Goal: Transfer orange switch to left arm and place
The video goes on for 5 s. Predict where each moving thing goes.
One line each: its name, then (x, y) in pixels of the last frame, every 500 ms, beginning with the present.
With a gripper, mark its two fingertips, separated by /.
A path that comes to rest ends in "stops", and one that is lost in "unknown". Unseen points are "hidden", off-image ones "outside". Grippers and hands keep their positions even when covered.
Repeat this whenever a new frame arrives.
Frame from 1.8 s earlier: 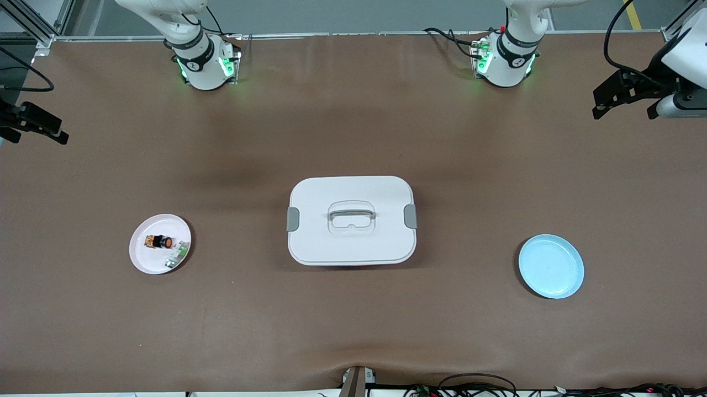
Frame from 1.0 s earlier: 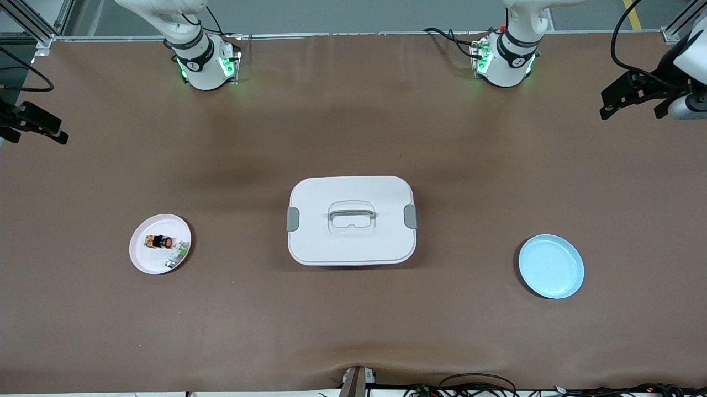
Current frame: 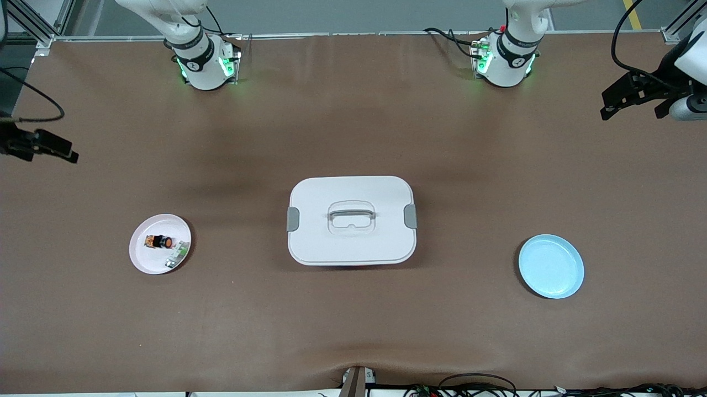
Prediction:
robot's left gripper: (605, 116)/(654, 115) (608, 118)/(657, 116) (608, 119)/(657, 117) (608, 121)/(657, 119) (603, 125)/(651, 124) (600, 126)/(648, 125) stops
robot's right gripper: (34, 158)/(75, 159) (74, 203)/(110, 204) (105, 227)/(136, 230) (120, 234)/(149, 236) (131, 236)/(159, 240) (135, 240)/(163, 244) (139, 241)/(166, 245) (142, 243)/(169, 247) (144, 241)/(171, 245) (149, 241)/(169, 244) (150, 233)/(170, 236)

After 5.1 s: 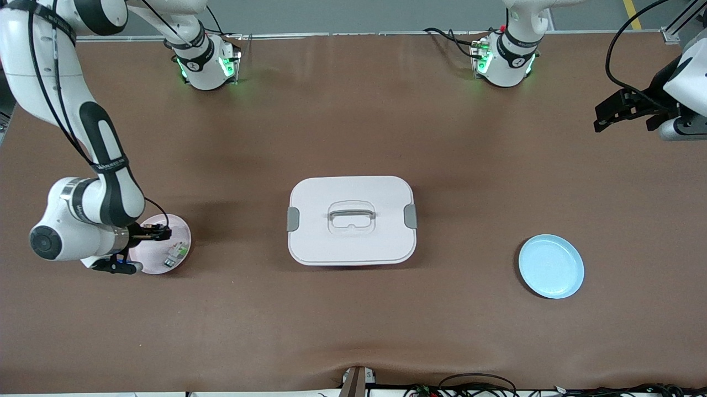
orange and black switch: (158, 230) (162, 211) (196, 200) (243, 182) (295, 172) (336, 169) (355, 163) (360, 150) (364, 145) stops
robot's left gripper: (598, 128)/(646, 127) (598, 128)/(646, 127) (599, 129)/(646, 128) (599, 129)/(647, 128) (598, 129)/(646, 128) (593, 135)/(639, 134) (551, 129)/(592, 133) (507, 132)/(542, 140) (442, 132)/(475, 141) (395, 141)/(426, 150) (371, 142)/(400, 150)
robot's right gripper: (147, 229)/(167, 232) (158, 208)/(177, 213) (195, 193)/(214, 204) (247, 172)/(265, 187) (294, 166)/(309, 185) (341, 167)/(349, 191) (360, 158)/(366, 184) (362, 148)/(368, 174) (367, 140)/(374, 166) stops

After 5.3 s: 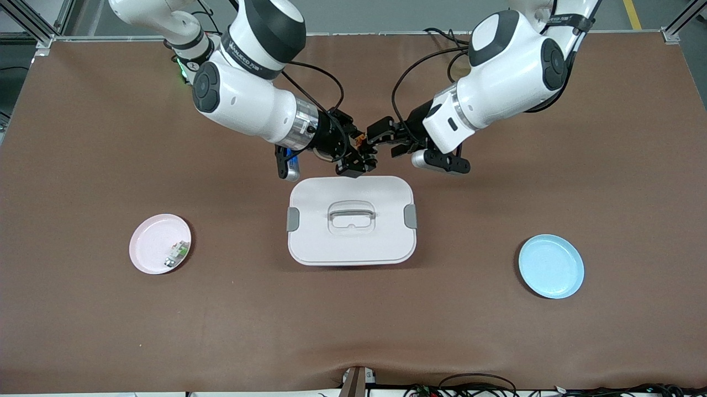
orange and black switch: (365, 144) (365, 144) (365, 144) (374, 149) (389, 158) (434, 177) (496, 199) (538, 216) (577, 225) (598, 234) (587, 243)
robot's left gripper: (365, 145)/(392, 152) (361, 142)/(384, 148) (356, 143)/(372, 148) (358, 143)/(371, 146) (378, 147)/(389, 150) (422, 168)/(433, 170) (493, 191)/(505, 194) (530, 207)/(543, 211) (573, 218)/(586, 224) (598, 226)/(609, 235) (590, 243)/(596, 254)
robot's right gripper: (366, 140)/(373, 166) (366, 140)/(373, 166) (366, 140)/(373, 166) (367, 140)/(374, 166) (360, 139)/(368, 174) (314, 140)/(329, 172) (253, 156)/(279, 175) (211, 180)/(241, 187) (179, 183)/(210, 185) (128, 173)/(160, 174) (100, 157)/(136, 157)

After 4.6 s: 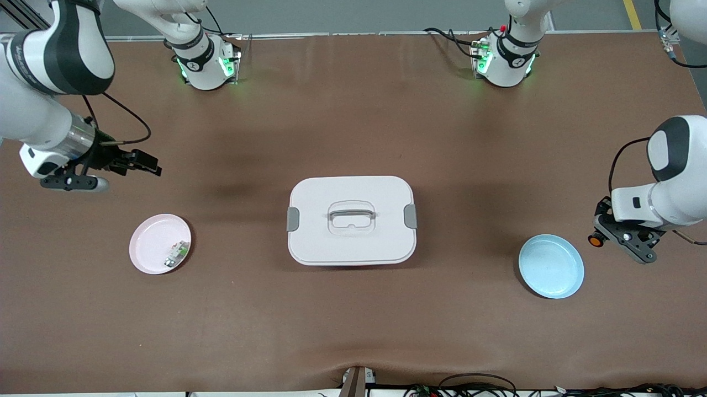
orange and black switch: (600, 235) (586, 244) (572, 254) (561, 260) (556, 261) stops
robot's left gripper: (599, 227)/(609, 237) (588, 244)/(593, 256) (571, 254)/(574, 265) (567, 256)/(569, 267) (559, 258)/(561, 268) (562, 256)/(564, 271) (569, 250)/(580, 281) (588, 225)/(617, 253) (586, 200)/(625, 215) (589, 170)/(635, 175) (609, 155)/(659, 157)
robot's right gripper: (125, 171)/(158, 171) (95, 155)/(132, 156) (55, 149)/(97, 150) (31, 149)/(74, 151) (31, 147)/(74, 149) (35, 144)/(78, 146) (35, 147)/(76, 149) (30, 147)/(73, 149) stops

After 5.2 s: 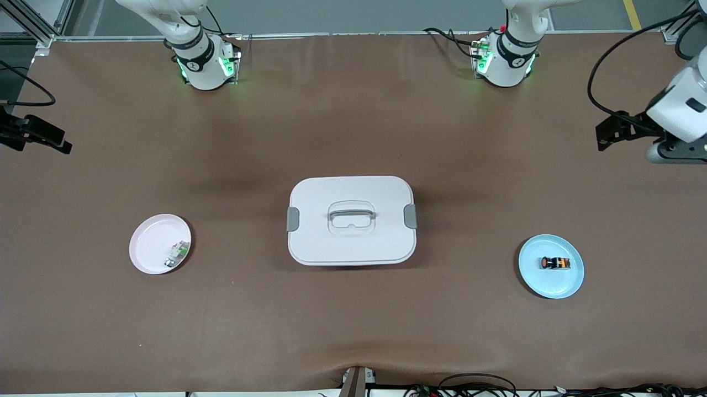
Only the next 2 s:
robot's left gripper: (602, 146)/(652, 148) (597, 125)/(647, 125) (594, 114)/(643, 114) (594, 114)/(643, 115) (602, 119)/(650, 118)

